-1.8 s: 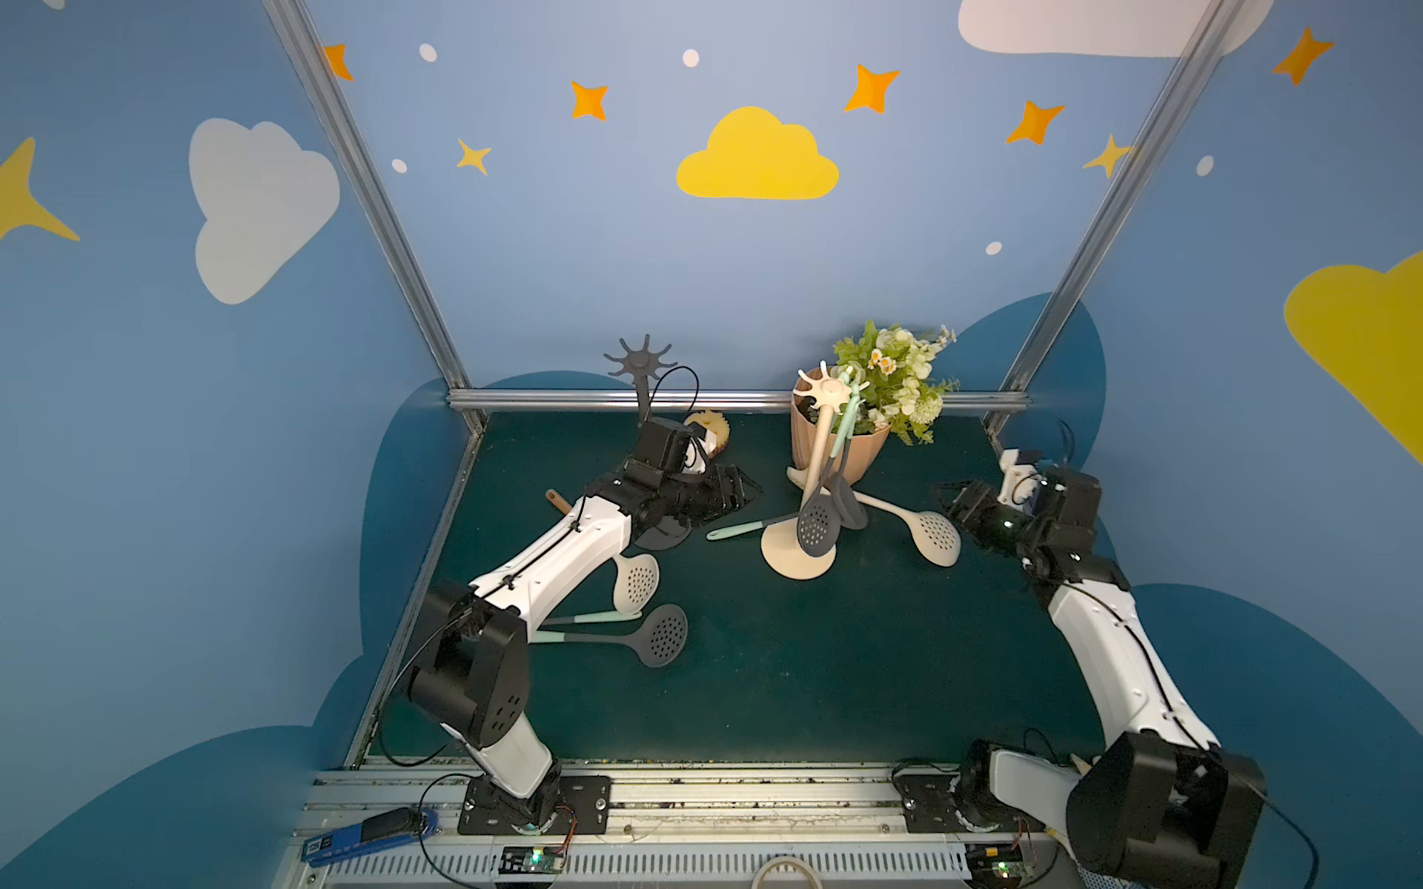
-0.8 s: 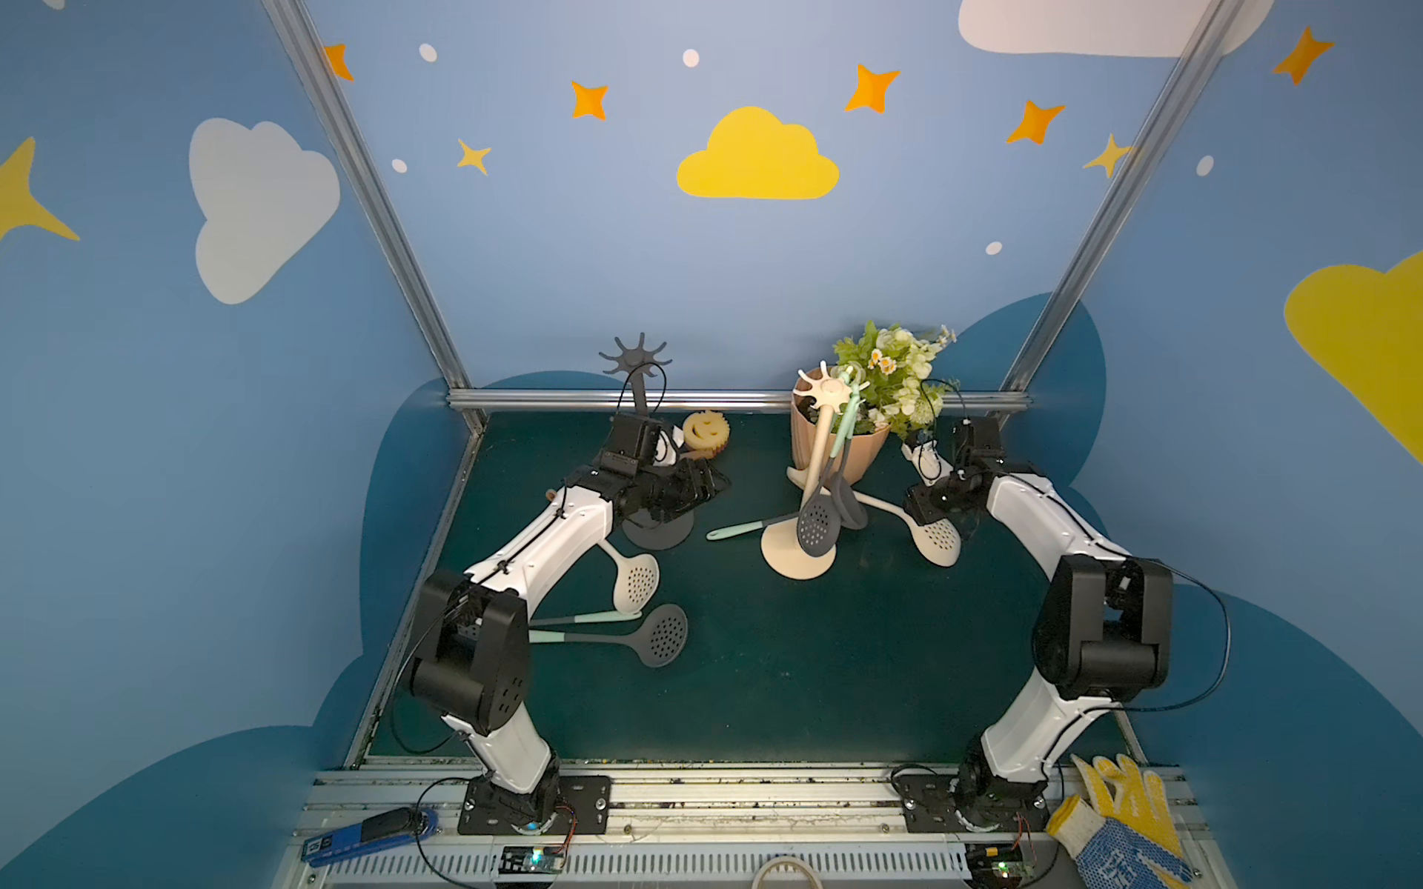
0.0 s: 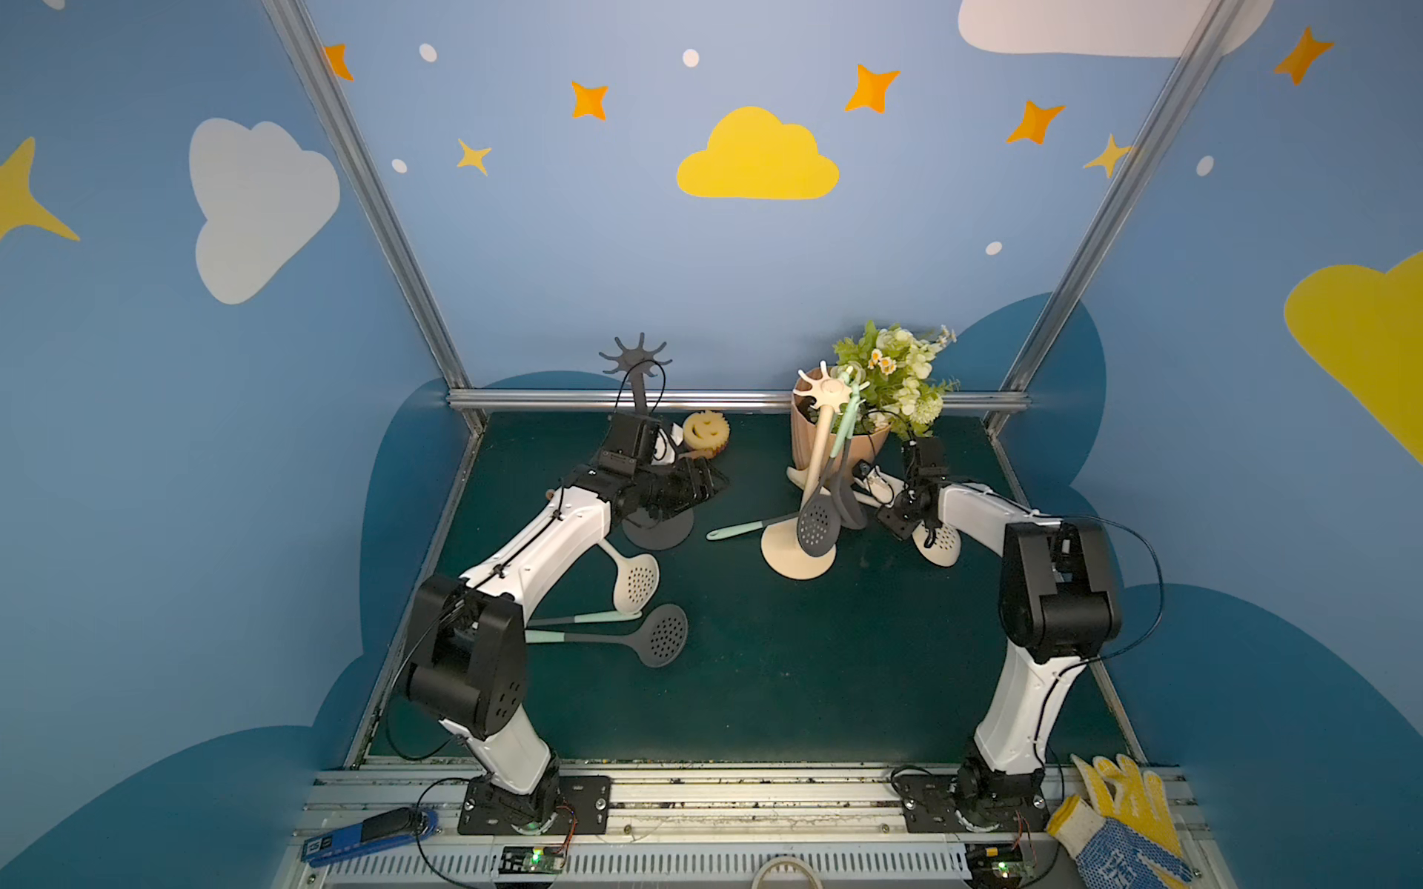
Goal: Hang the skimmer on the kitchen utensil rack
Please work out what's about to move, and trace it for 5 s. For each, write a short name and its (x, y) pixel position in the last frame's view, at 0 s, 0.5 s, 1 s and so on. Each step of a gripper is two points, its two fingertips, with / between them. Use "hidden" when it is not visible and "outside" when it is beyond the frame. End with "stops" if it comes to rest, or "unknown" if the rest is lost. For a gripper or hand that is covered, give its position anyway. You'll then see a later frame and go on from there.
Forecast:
cream skimmer with wooden handle: (898, 520) (900, 516) (903, 509) (912, 508) (922, 497) (942, 488) (935, 502) (882, 526) (845, 534) (832, 541) (837, 543)
left gripper: (732, 480)/(725, 493) (729, 476)/(723, 491) (729, 475)/(723, 491) (729, 473)/(723, 489) (729, 469)/(725, 485) (733, 469)/(726, 485) (739, 471)/(733, 487) (745, 470)/(740, 490) (751, 473)/(745, 493) (767, 485)/(762, 505) (812, 512)/(804, 534)
right gripper: (878, 513)/(896, 533) (881, 518)/(894, 531) (888, 516)/(899, 527) (899, 515)/(911, 526) (917, 507)/(930, 516) (935, 507)/(944, 519) (934, 519)/(937, 531) (879, 530)/(879, 543) (837, 535)/(837, 547) (823, 541)/(823, 552) (828, 543)/(828, 554)

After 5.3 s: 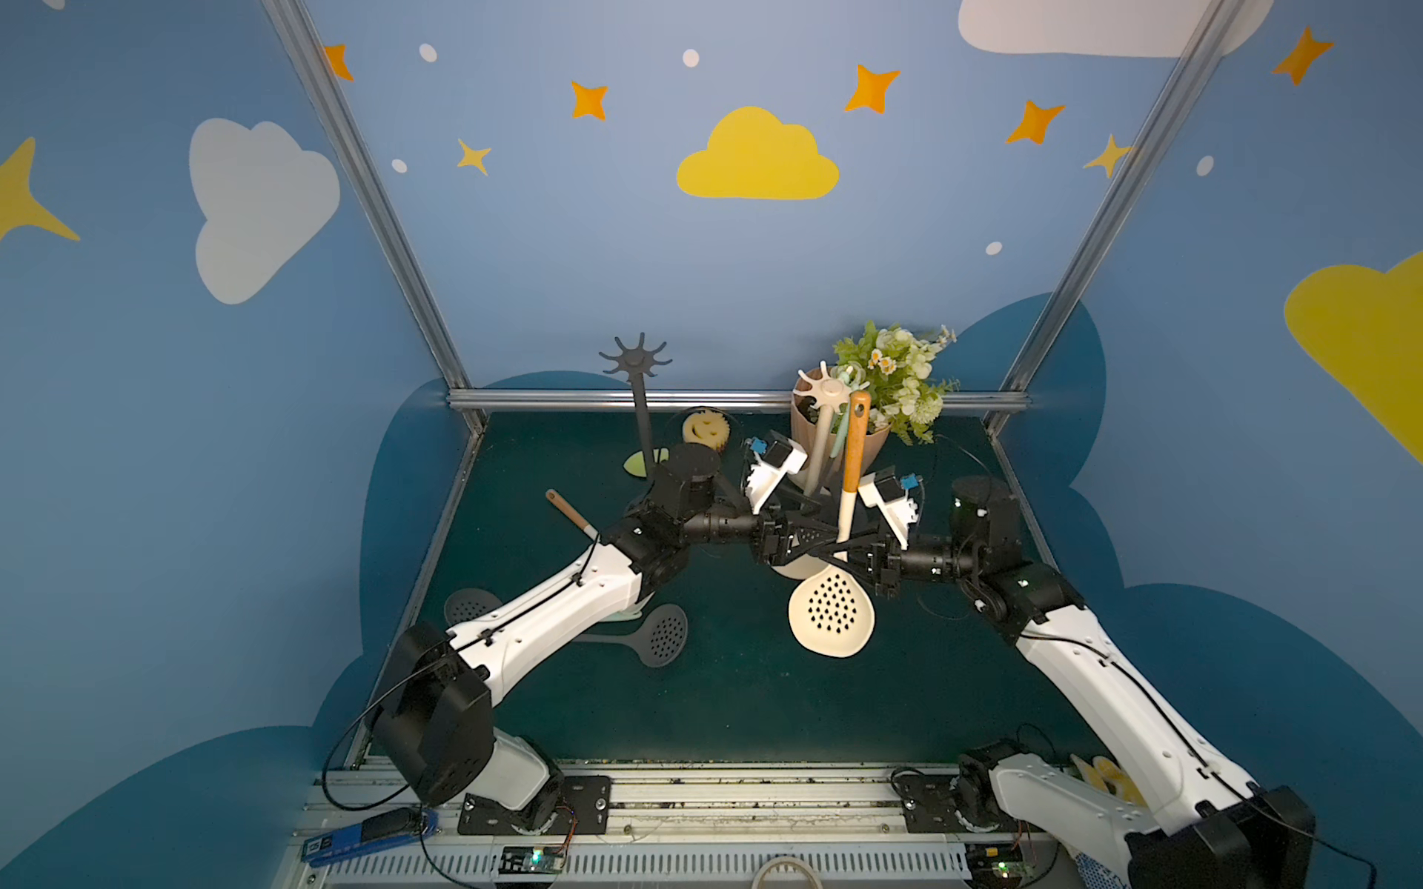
cream skimmer with wooden handle: (840, 545) (843, 547) (836, 547) (834, 548) (832, 548) (835, 543) (829, 537) (827, 524) (825, 511) stops
left gripper: (838, 529)/(829, 551) (869, 520)/(860, 542) (858, 522)/(854, 536) (851, 520)/(848, 532) (846, 517)/(844, 528) (848, 511)/(846, 522) (842, 506)/(840, 517) (838, 499)/(836, 512) (834, 493)/(832, 507) (835, 463)/(830, 485) (836, 444)/(832, 472)
right gripper: (832, 545)/(832, 556) (834, 547)/(834, 558) (827, 547)/(827, 562) (851, 545)/(852, 565) (869, 544)/(872, 566) (868, 540)/(870, 562) (868, 540)/(870, 562) (871, 538)/(873, 560) stops

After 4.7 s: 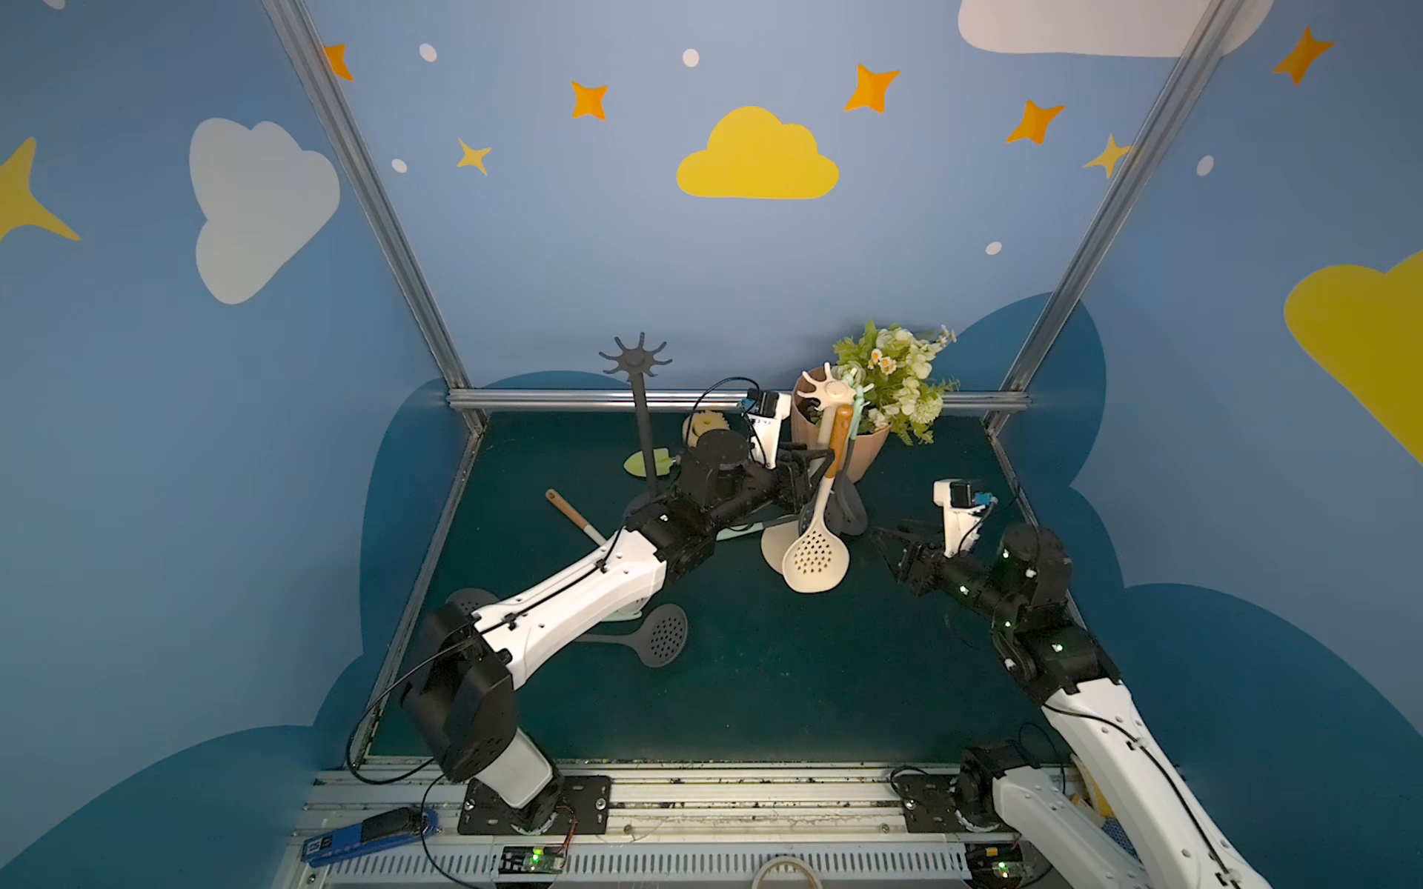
left gripper: (836, 451)/(829, 476) (836, 440)/(834, 469) (816, 465)/(816, 491) (776, 509)/(781, 532) (765, 526)/(768, 548) (765, 524)/(764, 545) (762, 520)/(758, 540) (749, 509)/(746, 530) (736, 501)/(733, 523) (723, 503)/(719, 526) (714, 503)/(711, 525)
right gripper: (869, 527)/(872, 549) (869, 527)/(872, 549) (876, 536)/(876, 558) (890, 545)/(889, 567) (902, 551)/(900, 573) (908, 551)/(904, 572) (908, 548)/(903, 568) (889, 533)/(882, 554) (872, 520)/(863, 542) (862, 520)/(853, 541) (857, 519)/(848, 539)

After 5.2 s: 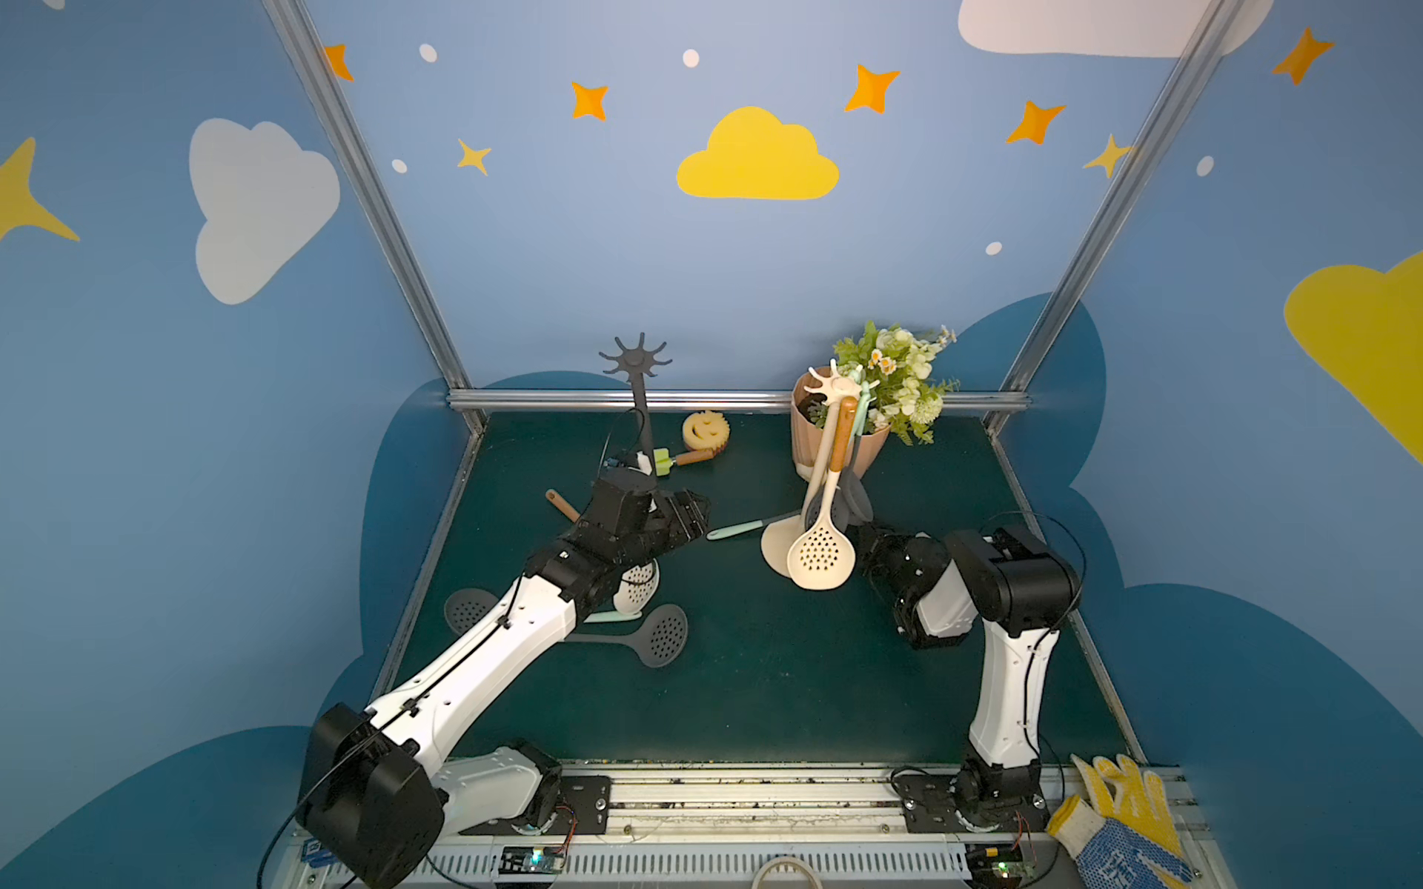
grey skimmer with mint handle: (789, 520) (792, 519) (797, 519) (798, 522) (798, 525) (798, 523) (799, 522) (801, 523) (805, 527) (832, 522) (859, 517)
right gripper: (856, 518)/(847, 538) (862, 516)/(853, 535) (884, 520)/(874, 537) (899, 529)/(888, 547) (880, 529)/(868, 546) (862, 519)/(852, 537) (859, 513)/(851, 529) (862, 513)/(855, 525) (869, 509)/(863, 518) (896, 507)/(890, 516) (923, 506)/(917, 515)

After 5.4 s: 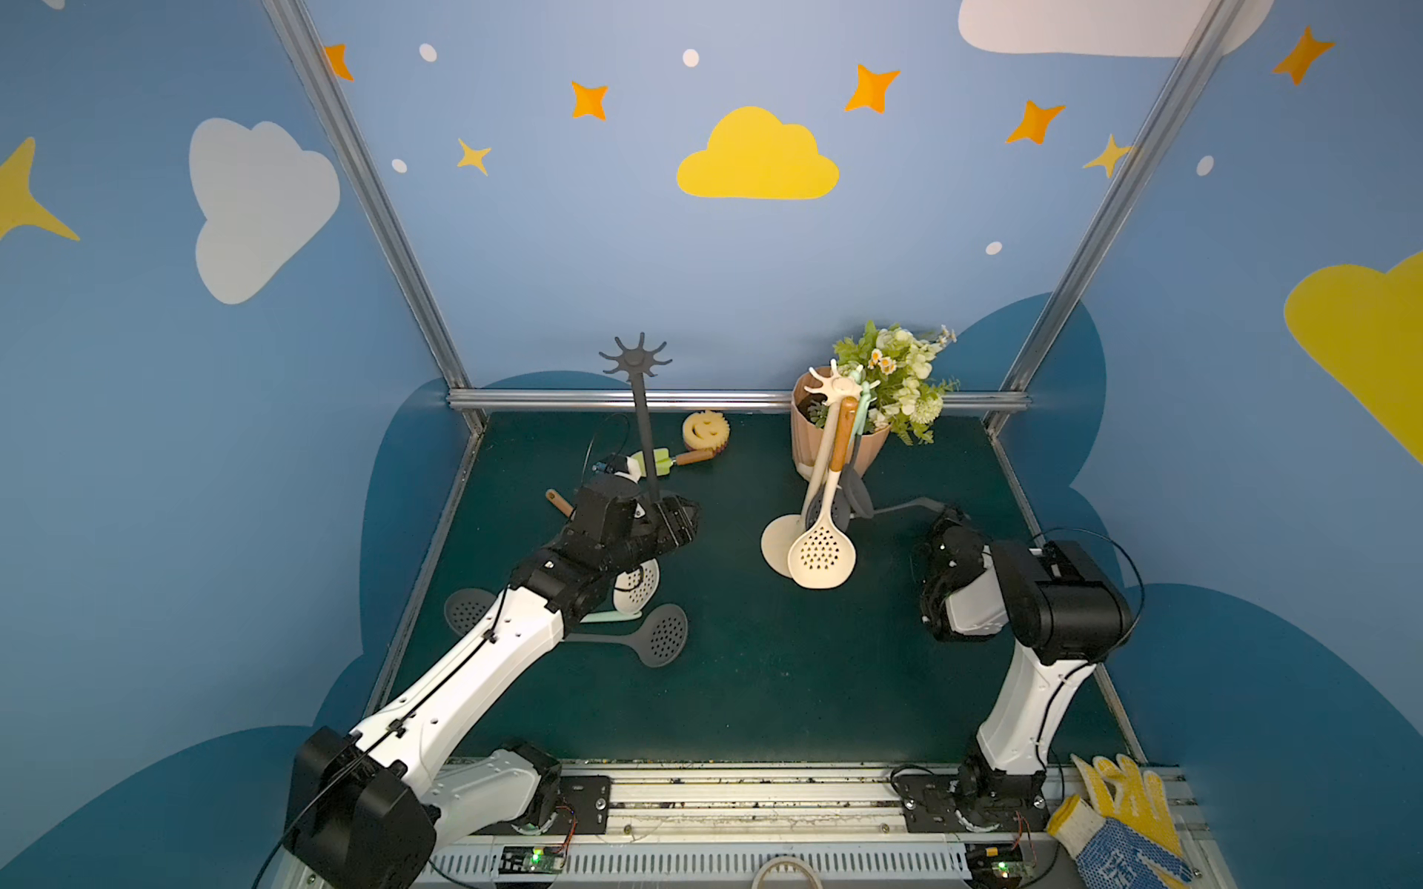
grey skimmer with mint handle: (881, 513) (918, 502) (943, 556) (932, 577) (922, 598) (913, 615) (909, 609) (911, 599) (912, 590) stops
left gripper: (698, 507)/(696, 529) (703, 505)/(703, 527) (716, 509)/(716, 531) (756, 554)/(751, 573) (795, 599)/(786, 615) (831, 635)/(819, 649) (852, 631)/(845, 647) (869, 631)/(858, 647) (875, 615)/(865, 632) (871, 602)/(867, 617) (867, 599)/(865, 611)
right gripper: (945, 505)/(938, 513) (989, 485)/(983, 493) (1007, 518)/(1005, 529) (997, 538)/(996, 550) (987, 559)/(986, 570) (979, 576)/(979, 587) (985, 576)/(985, 587) (983, 568)/(983, 579) (983, 562)/(983, 573) stops

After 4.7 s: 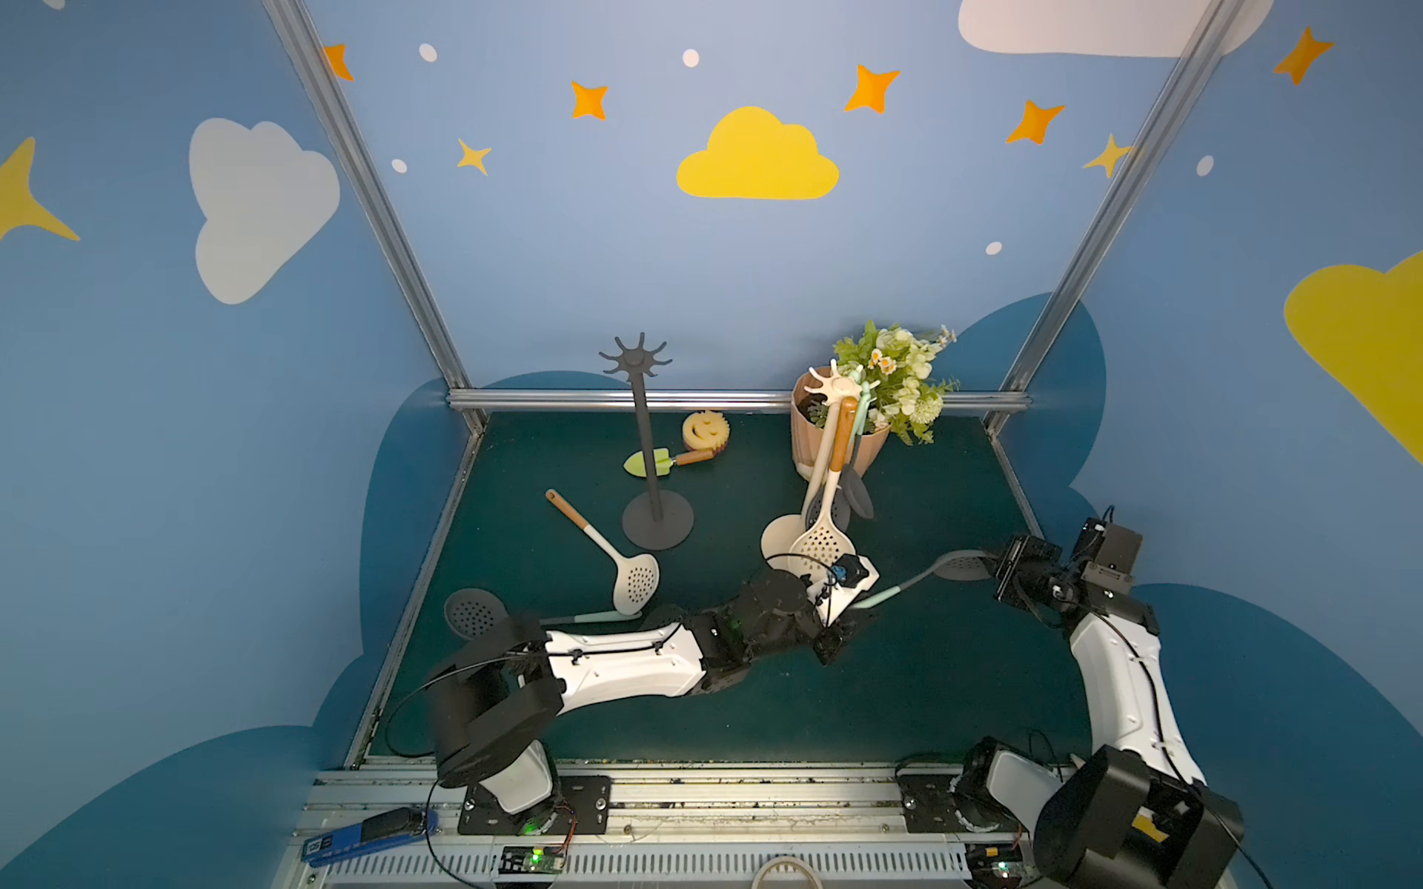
grey skimmer with mint handle: (912, 585) (908, 588) (898, 581) (865, 546) (831, 569) (806, 593) (831, 609) (834, 628) (831, 610) (824, 580) (816, 560)
left gripper: (869, 600)/(867, 613) (866, 598)/(863, 610) (852, 589)/(850, 601) (803, 566)/(801, 577) (774, 573)/(772, 583) (758, 576)/(756, 585) (775, 579)/(771, 589) (778, 582)/(770, 595) (769, 563)/(760, 580) (753, 539)/(745, 559) (738, 525)/(732, 545)
right gripper: (983, 558)/(983, 571) (982, 554)/(978, 579) (968, 542)/(961, 574) (914, 511)/(905, 536) (896, 528)/(887, 554) (872, 538)/(863, 566) (819, 571)/(812, 604) (802, 596)/(796, 613) (804, 573)/(799, 584) (806, 537)/(803, 547) (805, 513)/(803, 525)

